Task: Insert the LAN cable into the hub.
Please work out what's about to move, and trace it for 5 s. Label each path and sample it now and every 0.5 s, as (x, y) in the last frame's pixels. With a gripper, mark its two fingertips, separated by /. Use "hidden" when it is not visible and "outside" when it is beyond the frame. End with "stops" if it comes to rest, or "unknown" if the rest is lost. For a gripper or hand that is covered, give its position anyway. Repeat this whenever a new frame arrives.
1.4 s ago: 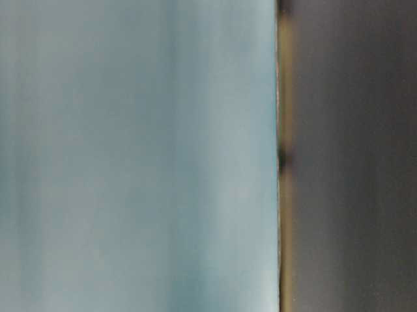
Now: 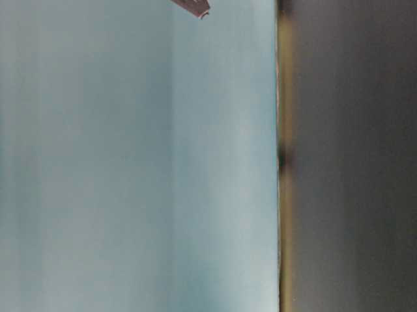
grey USB hub: hidden hidden hidden hidden hidden (338, 256) (334, 262) (328, 265) (324, 265) (320, 261) (315, 255)
blue LAN cable: hidden hidden hidden hidden hidden hidden hidden hidden hidden (388, 95) (342, 107)
left gripper: outside outside (402, 273)/(416, 289) (416, 270)/(416, 286) (416, 277)/(416, 292) (337, 277)/(352, 287) (329, 286)/(345, 299) (323, 290)/(338, 301) (318, 289)/(333, 301) (314, 283)/(330, 295) (312, 272)/(327, 284)
right gripper: outside outside outside outside outside (301, 19)/(310, 5) (384, 83)/(413, 75) (407, 100)/(416, 89) (410, 104)/(415, 98) (385, 114)/(396, 115) (333, 155)/(342, 155)

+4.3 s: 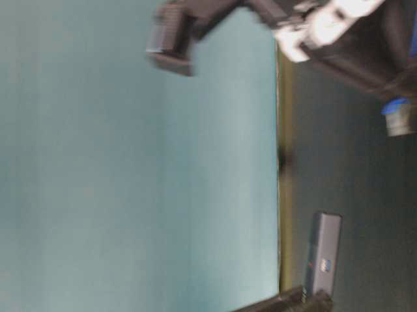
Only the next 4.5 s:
grey USB hub: (322, 263) (317, 257) (316, 256) (320, 252) (327, 249) (330, 245) (338, 240) (350, 242) (353, 243) (355, 243)
blue LAN cable: (404, 91) (357, 103) (340, 109) (344, 108) (351, 105) (363, 97) (374, 89) stops
left gripper: (315, 287)/(331, 299) (313, 276)/(328, 288) (312, 272)/(328, 283) (318, 264)/(334, 276) (325, 259)/(340, 271) (327, 249)/(343, 262) (336, 238)/(351, 250) (348, 240)/(365, 252) (352, 240)/(369, 253) (354, 239)/(371, 252)
right gripper: (403, 101)/(414, 101) (350, 141)/(361, 141) (333, 159)/(342, 158) (336, 157)/(346, 156) (344, 153)/(355, 153) (350, 151)/(360, 151) (360, 146)/(370, 146) (365, 153)/(374, 153) (366, 156)/(375, 156) (367, 159)/(376, 158)

